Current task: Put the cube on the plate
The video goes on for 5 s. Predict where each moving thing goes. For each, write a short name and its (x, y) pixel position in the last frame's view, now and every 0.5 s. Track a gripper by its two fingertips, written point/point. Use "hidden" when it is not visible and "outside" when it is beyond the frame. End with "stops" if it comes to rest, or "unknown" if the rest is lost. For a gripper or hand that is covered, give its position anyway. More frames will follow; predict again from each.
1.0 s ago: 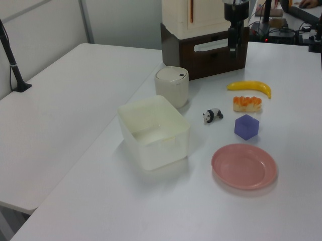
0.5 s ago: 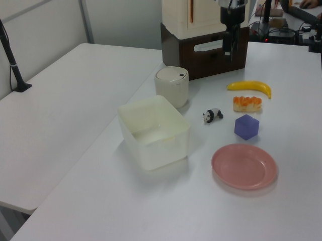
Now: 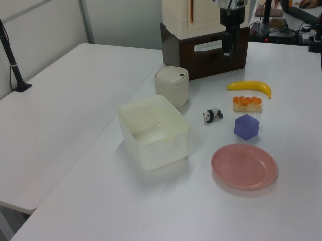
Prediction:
purple cube: (247, 127) (247, 127) (247, 127) (247, 127) (247, 127) (247, 127) (251, 126) (251, 126) (248, 151) (234, 161) (234, 161)
gripper: (234, 51)/(228, 62) (234, 51)/(228, 62) (234, 70)/(231, 82) (240, 94)/(251, 106) (235, 113)/(248, 126) (237, 119)/(251, 131) (244, 121)/(254, 129) (244, 120)/(254, 128) (241, 142)/(249, 155) (238, 140)/(248, 160) (230, 103)/(231, 121)

